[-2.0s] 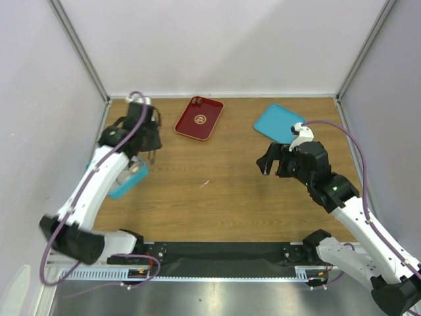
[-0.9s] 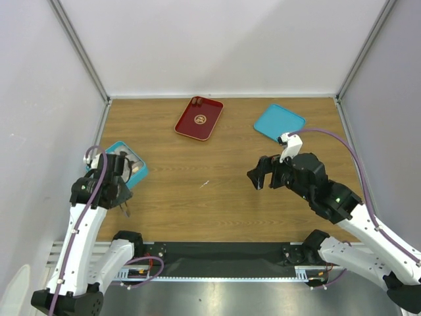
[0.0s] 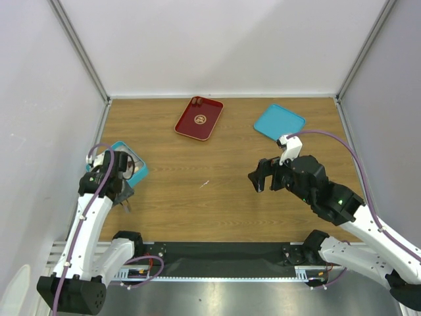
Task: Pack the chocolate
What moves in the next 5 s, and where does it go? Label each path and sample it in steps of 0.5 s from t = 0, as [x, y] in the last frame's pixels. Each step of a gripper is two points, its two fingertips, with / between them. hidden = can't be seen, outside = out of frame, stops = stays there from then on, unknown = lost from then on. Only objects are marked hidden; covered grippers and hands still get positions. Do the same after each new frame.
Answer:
metal tongs: [120, 186] [120, 186] [120, 172] [150, 161] [184, 174] [195, 182] [200, 182] stops
robot's left gripper: [118, 200]/[125, 196] [117, 200]/[125, 195] [114, 184]/[121, 179] [151, 165]/[158, 163] [183, 183]/[191, 183] [190, 188]/[202, 188] [189, 191]/[208, 190] [187, 177]/[209, 177] [188, 170]/[210, 174] [181, 166]/[203, 171] [178, 164]/[200, 168]
robot's right gripper: [249, 174]/[271, 167] [250, 174]/[272, 167] [249, 173]/[271, 166] [253, 157]/[277, 154] [260, 151]/[284, 151] [259, 155]/[283, 156] [258, 155]/[281, 157] [260, 126]/[275, 131] [256, 111]/[265, 116] [260, 115]/[268, 119] [259, 119]/[262, 120]

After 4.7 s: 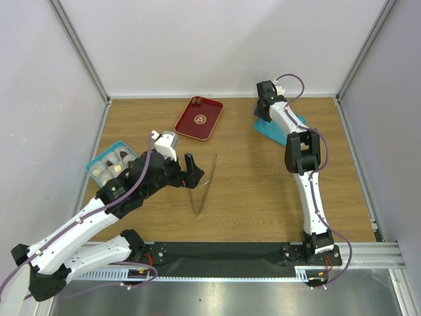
blue box lid: [280, 124] [270, 123] [261, 122] [243, 80] [217, 50] [206, 46] [198, 63] [209, 69] [207, 76] [206, 87] [190, 102]
robot's left gripper: [181, 167]/[203, 171] [176, 162]/[198, 165] [170, 144]/[189, 142] [189, 118]/[197, 116] [203, 104]/[202, 103] [198, 88]/[193, 84] [199, 76]/[191, 71] [198, 81]/[193, 75] [198, 79]/[196, 77] [199, 85]/[199, 84] [186, 100]/[186, 99]
robot's right gripper: [258, 115]/[266, 119] [259, 120]/[259, 120] [248, 121]/[248, 121] [239, 78]/[239, 78] [216, 50]/[216, 50] [211, 50]/[211, 50] [201, 68]/[201, 68] [230, 69]/[230, 69] [235, 77]/[235, 77] [238, 86]/[238, 94] [250, 91]/[257, 104]

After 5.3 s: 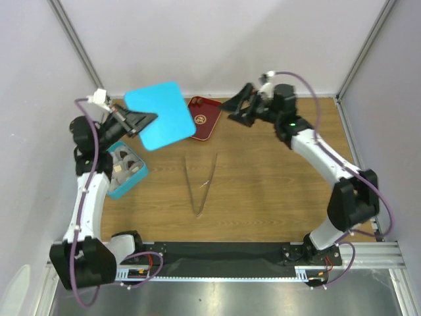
blue box lid: [160, 116] [138, 150] [133, 147] [131, 146] [132, 149] [116, 155] [114, 164] [117, 166] stops
robot's left gripper: [156, 115]/[157, 114] [136, 148]/[137, 147] [130, 146]/[130, 145] [129, 143]/[129, 142] [123, 158]/[127, 144] [82, 177]/[89, 155] [73, 169]/[82, 147] [89, 162]/[99, 143] [96, 165]/[105, 146] [98, 168]/[107, 149] [100, 170]/[109, 152]
robot's right gripper: [219, 107]/[229, 116] [170, 134]/[180, 140] [163, 141]/[171, 150] [159, 144]/[161, 148] [159, 145]/[160, 146] [144, 150]/[144, 151] [139, 161]/[140, 162] stops

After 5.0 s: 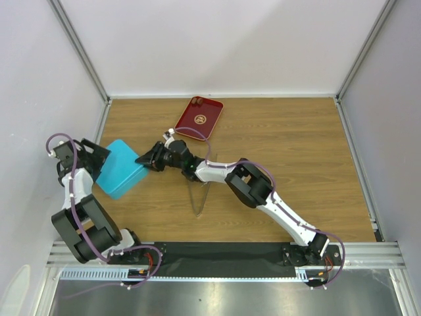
robot's left gripper: [100, 171]/[109, 152] [102, 170]/[112, 152] [115, 151]/[119, 147] [136, 146]/[136, 146] [142, 152]/[142, 152] [144, 157]/[144, 157] [142, 155]/[142, 155] [134, 147]/[134, 147] [130, 144]/[130, 144] [132, 145]/[132, 145] [144, 149]/[144, 149]
robot's right gripper: [137, 161]/[141, 164] [147, 157]/[153, 162] [167, 152]/[173, 156] [191, 142]/[196, 146] [197, 138]/[202, 142] [203, 138]/[208, 142] [205, 136]/[210, 139] [212, 132]/[217, 135] [214, 131]/[219, 134] [214, 132]/[219, 135] [212, 135]/[218, 137]

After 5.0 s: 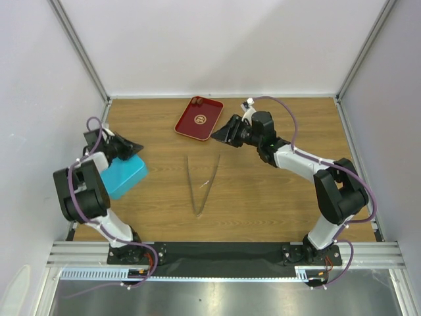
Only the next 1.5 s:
robot's left gripper: [143, 147]/[143, 147] [140, 139]/[140, 139] [176, 121]/[180, 121] [184, 147]/[202, 154]
robot's right gripper: [212, 135]/[217, 138] [214, 134]/[220, 136] [229, 134]/[246, 137] [261, 138]/[284, 143]

